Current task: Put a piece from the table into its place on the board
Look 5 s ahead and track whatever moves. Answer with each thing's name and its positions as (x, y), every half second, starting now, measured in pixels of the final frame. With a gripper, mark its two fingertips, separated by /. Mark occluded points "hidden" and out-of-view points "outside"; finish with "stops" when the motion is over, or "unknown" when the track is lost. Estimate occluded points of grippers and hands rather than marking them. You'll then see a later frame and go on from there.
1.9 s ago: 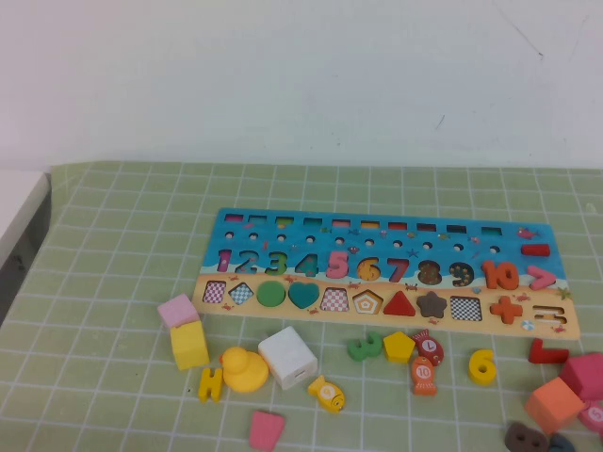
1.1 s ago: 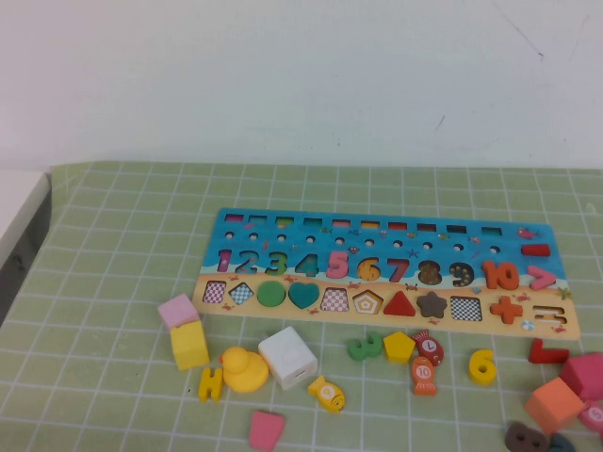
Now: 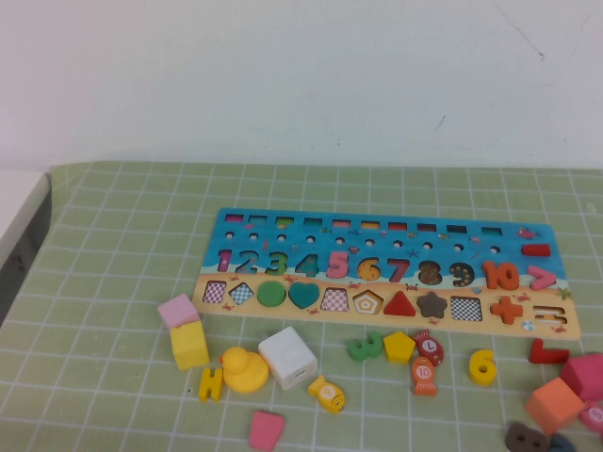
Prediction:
yellow number 6 piece: (482, 367) (482, 367) (482, 367) (482, 367) (482, 367) (482, 367) (482, 367) (482, 367) (471, 337) (431, 274) (383, 254)
robot's right gripper: outside outside outside outside (597, 361)/(597, 361) (500, 327)/(501, 327) (470, 358)/(505, 353) (464, 366)/(498, 362) (465, 366)/(490, 363) (410, 250)/(432, 247) (363, 262)/(383, 258)

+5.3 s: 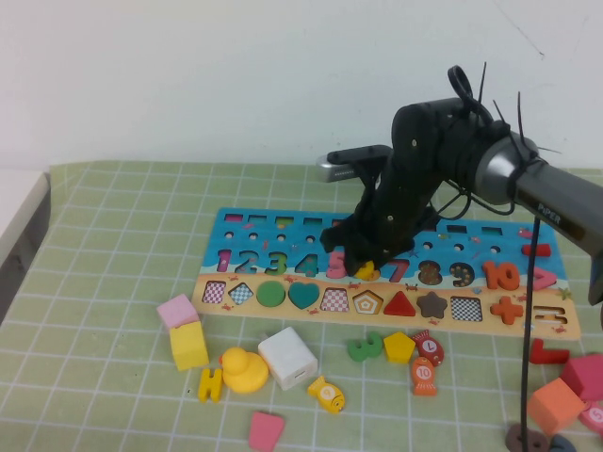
robot's right gripper: (350, 268)/(371, 262) (356, 269)/(376, 262) (359, 271)/(381, 264) (345, 241)/(375, 232) (354, 238)/(356, 238) (358, 251)/(358, 251) (361, 253)/(361, 253) (354, 245)/(354, 245) (360, 245)/(360, 245) (391, 158)/(391, 158) (403, 237)/(403, 237)

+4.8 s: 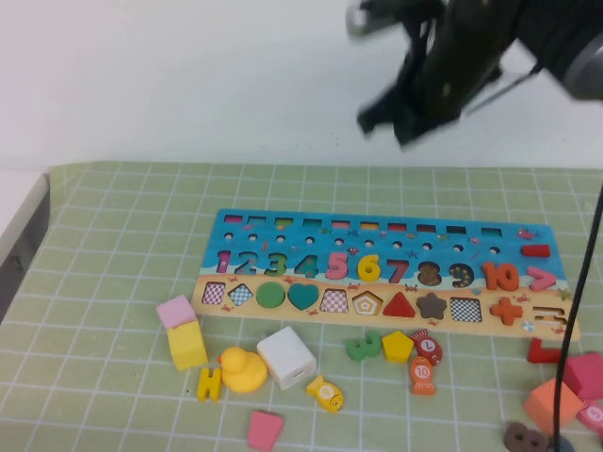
robot's right gripper: (403, 139)/(403, 139) (382, 244)/(383, 244) (370, 255)/(370, 255) (444, 117)/(444, 117) outside outside outside outside outside outside outside

